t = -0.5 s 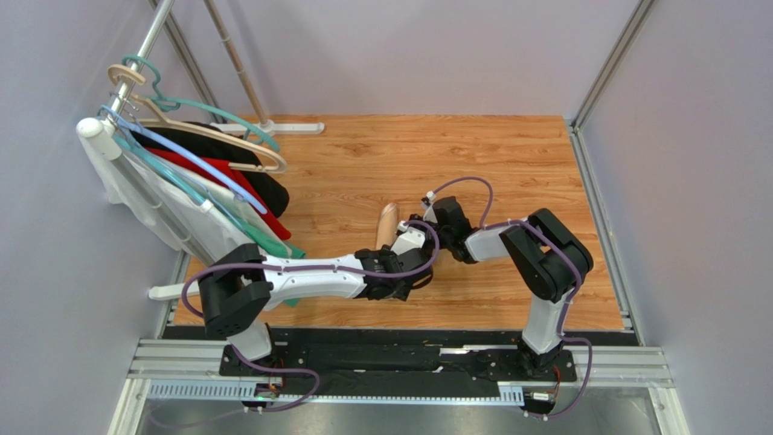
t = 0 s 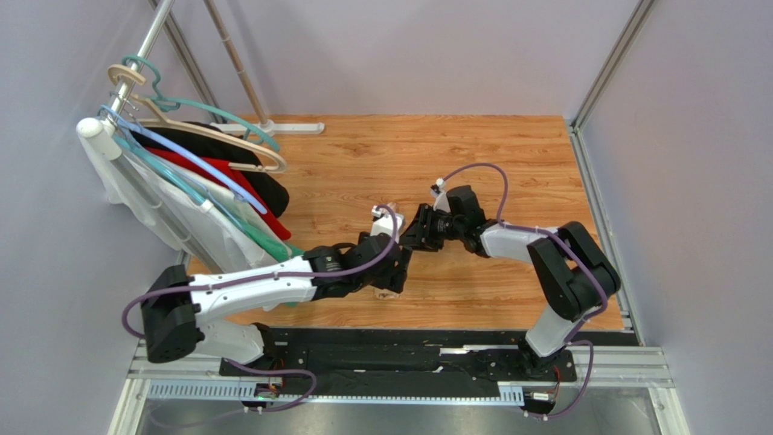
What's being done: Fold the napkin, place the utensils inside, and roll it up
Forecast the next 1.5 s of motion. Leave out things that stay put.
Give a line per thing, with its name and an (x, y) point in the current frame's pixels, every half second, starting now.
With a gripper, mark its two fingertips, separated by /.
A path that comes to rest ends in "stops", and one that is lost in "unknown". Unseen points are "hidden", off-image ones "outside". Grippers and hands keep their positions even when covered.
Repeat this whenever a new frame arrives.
robot's left gripper: (380, 266)/(405, 275) (351, 257)/(375, 261) (334, 217)/(358, 218) (317, 222)/(342, 226)
robot's right gripper: (396, 241)/(404, 245) (408, 243)/(418, 245) (468, 231)/(482, 234) (497, 231)/(512, 235)

